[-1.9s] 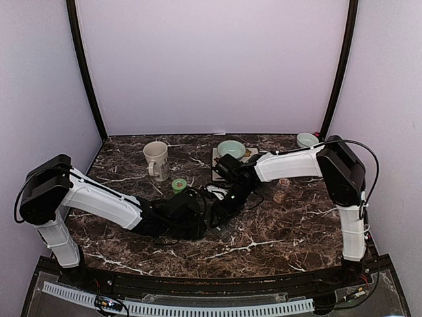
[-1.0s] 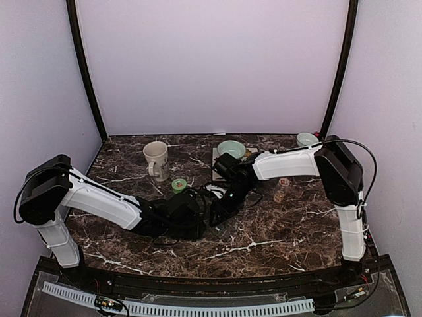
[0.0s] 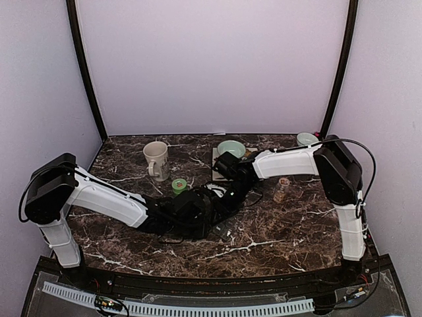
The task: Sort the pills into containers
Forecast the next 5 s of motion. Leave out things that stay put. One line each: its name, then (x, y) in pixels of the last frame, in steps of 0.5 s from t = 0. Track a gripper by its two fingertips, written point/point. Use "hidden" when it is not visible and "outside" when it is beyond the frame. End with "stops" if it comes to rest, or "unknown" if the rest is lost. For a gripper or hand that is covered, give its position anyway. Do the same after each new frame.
clear plastic pill organizer: (225, 229) (224, 229) (223, 230) (220, 230) (218, 231) (217, 231) (217, 227) (215, 223) (214, 220) stops
robot's left gripper: (199, 228)/(210, 229) (204, 229)/(214, 229) (201, 228)/(213, 229) (192, 227)/(207, 227) (185, 228)/(199, 227) (188, 226)/(201, 224) (189, 226)/(200, 223) (189, 222)/(198, 219) (194, 218)/(200, 214) (195, 216)/(199, 213) (196, 215)/(200, 212)
robot's right gripper: (212, 225)/(217, 223) (213, 225)/(217, 223) (213, 225)/(217, 223) (211, 226)/(215, 225) (212, 226)/(215, 226) (212, 226)/(216, 227) (211, 223)/(215, 224) (208, 214)/(211, 216) (205, 211)/(208, 213) stops

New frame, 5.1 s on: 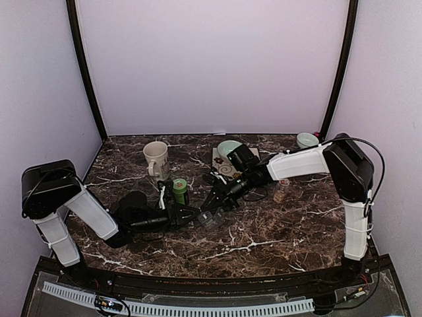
clear plastic pill organizer: (211, 219) (210, 219) (210, 218) (212, 221) (215, 224) (217, 228) (218, 231) stops
robot's left gripper: (196, 214)/(199, 211) (197, 213)/(199, 211) (197, 213)/(199, 210) (198, 213)/(199, 210) (195, 216)/(199, 211) (184, 212)/(191, 208) (180, 221)/(190, 219) (180, 223)/(190, 222) (172, 217)/(183, 216) (150, 215)/(163, 213) (143, 217)/(156, 216)
robot's right gripper: (202, 210)/(205, 213) (202, 209)/(205, 212) (202, 209)/(205, 212) (203, 209)/(205, 212) (201, 209)/(204, 211) (209, 219)/(212, 221) (212, 225)/(215, 226) (211, 219)/(218, 222) (217, 201)/(227, 198) (192, 168)/(207, 159) (182, 185)/(197, 174)

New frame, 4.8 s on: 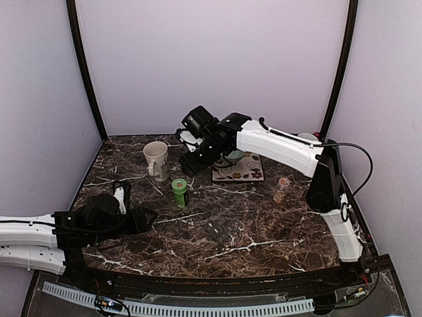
green pill bottle: (180, 193) (180, 193) (180, 193) (180, 193) (180, 193) (181, 195) (186, 189) (200, 183) (219, 182) (228, 177) (224, 174)
robot's left gripper: (144, 216)/(157, 214) (143, 218)/(156, 216) (142, 219)/(155, 217) (141, 220)/(155, 219) (140, 221)/(154, 219) (139, 220)/(153, 218) (146, 217)/(162, 216) (165, 205)/(177, 206) (189, 190)/(198, 188) (203, 178)/(212, 175) (210, 181)/(216, 179)
robot's right gripper: (184, 172)/(200, 162) (178, 190)/(193, 179) (175, 192)/(190, 181) (173, 192)/(187, 181) (171, 194)/(184, 184) (172, 192)/(183, 185) (179, 187)/(191, 181) (198, 178)/(211, 178) (218, 170)/(228, 172) (234, 167)/(241, 170) (231, 159)/(237, 164)

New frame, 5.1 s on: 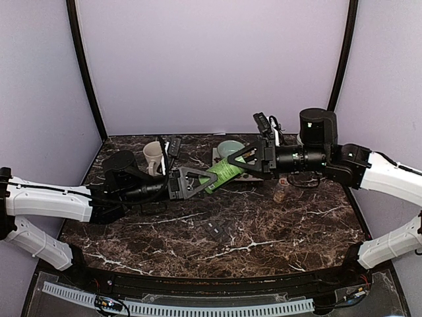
green pill bottle: (222, 174) (219, 170) (217, 168) (215, 166) (210, 168) (208, 177) (210, 186) (210, 189) (211, 189) (212, 184) (213, 179)
robot's left gripper: (211, 180)/(216, 178) (214, 180)/(218, 177) (213, 175)/(215, 173) (213, 172)/(214, 170) (206, 177)/(207, 175) (203, 188)/(204, 186) (204, 192)/(204, 191) (204, 194)/(203, 193) (206, 194)/(204, 192) (207, 194)/(204, 192) (209, 186)/(205, 183)
robot's right gripper: (229, 159)/(235, 165) (227, 156)/(231, 163) (224, 155)/(228, 163) (226, 153)/(228, 160) (228, 157)/(233, 166) (239, 162)/(244, 168) (240, 176)/(246, 179) (239, 179)/(242, 185) (232, 187)/(236, 193) (229, 187)/(232, 192) (230, 179)/(234, 182)

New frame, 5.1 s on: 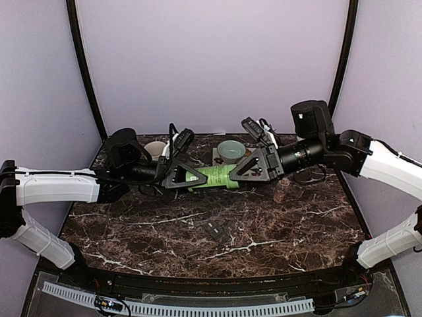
green pill bottle: (213, 178) (212, 173) (213, 171) (212, 164) (211, 157) (214, 168) (212, 165) (217, 164) (222, 164) (227, 166) (225, 166)
robot's left gripper: (209, 184)/(205, 180) (210, 181)/(205, 173) (210, 180)/(205, 172) (211, 170)/(208, 165) (205, 163)/(205, 164) (208, 172)/(209, 174) (206, 169)/(207, 172) (207, 169)/(209, 172) (218, 171)/(216, 168) (223, 175)/(219, 167) (221, 176)/(218, 170)
robot's right gripper: (231, 177)/(234, 179) (232, 177)/(236, 168) (231, 178)/(236, 163) (235, 170)/(244, 157) (241, 151)/(250, 162) (234, 148)/(242, 165) (231, 150)/(239, 168) (230, 155)/(235, 167) (241, 160)/(245, 162) (249, 164)/(252, 158) (251, 165)/(255, 155)

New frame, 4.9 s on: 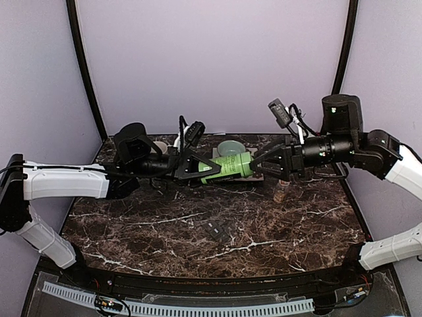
green pill bottle: (226, 167) (219, 157) (214, 157) (213, 158) (215, 159) (219, 159) (223, 160) (224, 164) (223, 163) (220, 164) (217, 162)
robot's left gripper: (222, 176)/(219, 170) (215, 168)/(213, 166) (208, 164)/(208, 165) (206, 163)/(206, 165) (208, 165)/(209, 167) (210, 163)/(211, 165) (217, 165)/(215, 163) (220, 170)/(217, 165) (218, 170)/(214, 165) (216, 172)/(214, 169) (211, 166)/(210, 167)
robot's right gripper: (250, 166)/(255, 156) (248, 153)/(256, 153) (239, 143)/(246, 159) (234, 144)/(241, 163) (230, 144)/(238, 162) (231, 150)/(236, 161) (240, 156)/(243, 157) (244, 162)/(246, 156) (248, 158)/(251, 151) (245, 141)/(252, 148) (238, 143)/(244, 162)

